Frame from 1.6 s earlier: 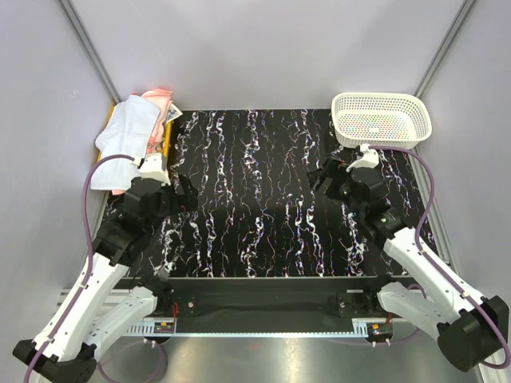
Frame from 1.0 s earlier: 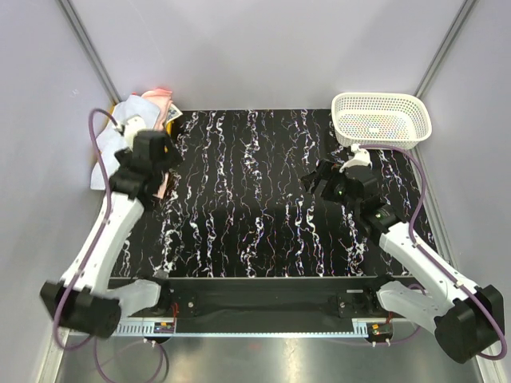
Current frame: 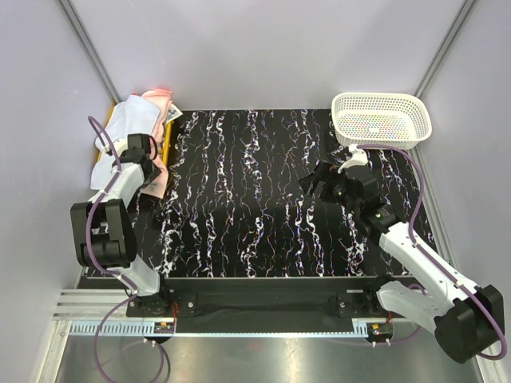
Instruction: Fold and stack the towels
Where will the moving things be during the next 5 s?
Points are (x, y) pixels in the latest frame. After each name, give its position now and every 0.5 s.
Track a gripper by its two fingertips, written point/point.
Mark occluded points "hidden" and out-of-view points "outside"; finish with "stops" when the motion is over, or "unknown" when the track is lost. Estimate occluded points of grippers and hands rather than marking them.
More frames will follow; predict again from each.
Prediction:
light blue towel: (125, 142) (125, 142) (125, 142) (125, 142) (125, 138) (135, 133) (192, 166) (240, 204) (262, 226) stops
robot's left gripper: (136, 191)/(149, 179) (140, 184)/(141, 184) (132, 188)/(144, 178) (134, 188)/(142, 181) (134, 182)/(135, 182) (135, 139)/(135, 139) (223, 157)/(223, 157) (282, 249)/(282, 249) (240, 208)/(260, 205) (220, 175)/(236, 170) (227, 164)/(241, 160)
robot's right gripper: (300, 180)/(323, 185) (300, 180)/(322, 185) (299, 181)/(322, 186) (299, 182)/(321, 187) (298, 183)/(321, 188) (297, 183)/(320, 188) (308, 174)/(332, 180) (314, 176)/(340, 183) (295, 185)/(318, 190) (275, 182)/(294, 187) (270, 188)/(285, 192)

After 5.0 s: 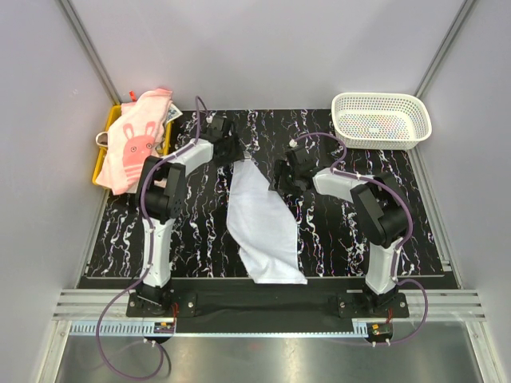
light blue towel: (263, 227) (265, 230) (266, 233) (268, 239) (267, 250) (264, 252) (263, 252) (263, 252) (263, 252) (262, 249) (257, 234)
robot's left gripper: (228, 164)/(242, 160) (237, 162)/(238, 161) (233, 151)/(233, 151) (247, 238)/(247, 238) (244, 266)/(244, 266) (228, 266)/(228, 266) (225, 269)/(225, 269) (225, 270)/(225, 270) (224, 270)/(224, 270) (220, 259)/(220, 259) (205, 212)/(205, 212)
robot's right gripper: (270, 188)/(285, 191) (272, 188)/(286, 191) (279, 187)/(281, 187) (285, 185)/(290, 186) (261, 202)/(271, 200) (225, 205)/(235, 201) (222, 223)/(233, 217) (219, 222)/(230, 217) (223, 218)/(226, 216) (233, 205)/(233, 205) (258, 164)/(258, 164)

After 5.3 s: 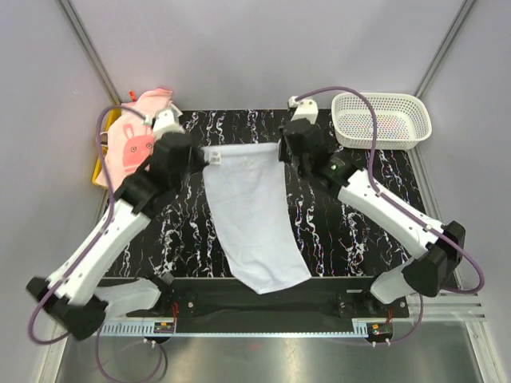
light blue towel: (254, 217) (256, 177) (256, 184) (256, 198) (256, 200) (256, 201) (256, 202) stops
robot's left gripper: (200, 151)/(200, 151) (222, 111)/(222, 111) (219, 140)/(219, 140) (220, 182)/(220, 182) (221, 190)/(221, 190) (222, 206)/(222, 206) (223, 215)/(226, 214) (221, 202)/(232, 200) (222, 228)/(226, 227) (222, 229)/(227, 228) (226, 175)/(231, 174)
robot's right gripper: (283, 143)/(283, 143) (292, 116)/(292, 116) (288, 138)/(288, 138) (287, 182)/(287, 182) (289, 192)/(289, 192) (290, 206)/(290, 206) (287, 214)/(292, 215) (286, 203)/(294, 205) (282, 231)/(288, 232) (287, 230)/(294, 231) (277, 174)/(282, 174)

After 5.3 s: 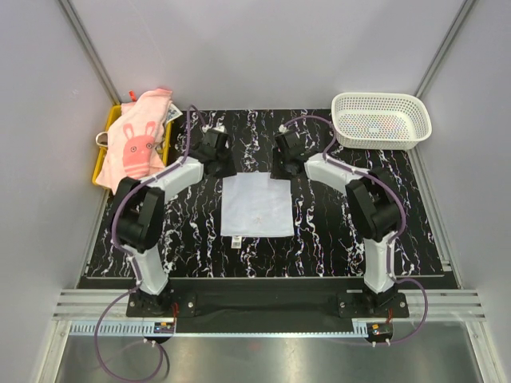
robot's left gripper: (231, 173)/(235, 172) (229, 176)/(232, 175) (228, 176)/(232, 175) (225, 172)/(232, 170) (221, 173)/(230, 171) (222, 175)/(230, 174) (227, 172)/(228, 172) (226, 162)/(226, 162) (224, 178)/(224, 178) (221, 188)/(221, 188) (219, 188)/(219, 188)
robot's right gripper: (272, 176)/(276, 176) (281, 174)/(285, 175) (287, 173)/(291, 174) (287, 172)/(294, 174) (286, 172)/(294, 173) (287, 172)/(292, 173) (289, 172)/(289, 172) (290, 163)/(290, 163) (290, 177)/(290, 177) (285, 193)/(285, 193) (288, 193)/(288, 193)

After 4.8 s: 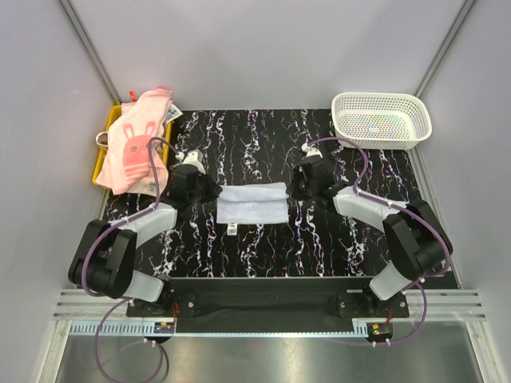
light blue towel: (252, 203) (252, 206) (252, 207) (252, 207) (253, 209) (254, 210) (253, 210) (253, 211) (254, 211) (264, 191) (297, 142)
robot's left gripper: (220, 188)/(220, 188) (218, 199)/(218, 199) (218, 203)/(218, 203) (213, 212)/(220, 210) (227, 205)/(232, 204) (227, 220)/(229, 220) (224, 218)/(228, 217) (242, 211)/(246, 211) (247, 218)/(251, 217) (239, 176)/(244, 176) (208, 204)/(214, 204)
robot's right gripper: (288, 191)/(288, 191) (287, 200)/(287, 200) (287, 203)/(287, 203) (286, 208)/(292, 209) (278, 203)/(284, 204) (281, 217)/(287, 218) (284, 203)/(296, 204) (279, 209)/(292, 210) (281, 213)/(282, 213) (291, 181)/(291, 181) (328, 119)/(328, 119)

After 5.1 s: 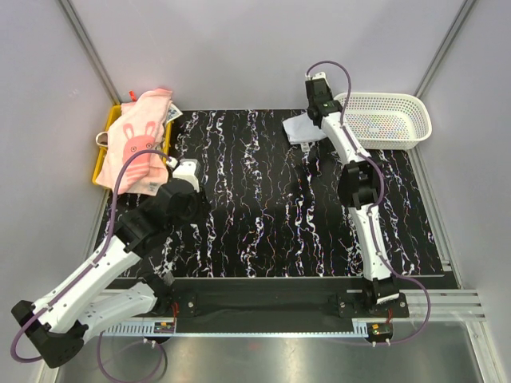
light blue towel: (306, 128) (324, 119) (342, 116) (355, 117) (369, 126) stops
robot's left gripper: (203, 205)/(209, 206) (196, 207)/(203, 207) (196, 207)/(202, 208) (198, 208)/(204, 209) (202, 210)/(209, 211) (201, 206)/(209, 208) (161, 173)/(174, 167) (150, 163)/(163, 154) (154, 168)/(167, 158) (155, 171)/(163, 163) (158, 167)/(158, 167)
robot's right gripper: (332, 113)/(332, 113) (358, 112)/(358, 112) (375, 115)/(375, 115) (386, 114)/(386, 114) (387, 126)/(399, 125) (383, 113)/(408, 117) (297, 117)/(324, 119) (271, 177)/(295, 175) (275, 179)/(299, 177) stops

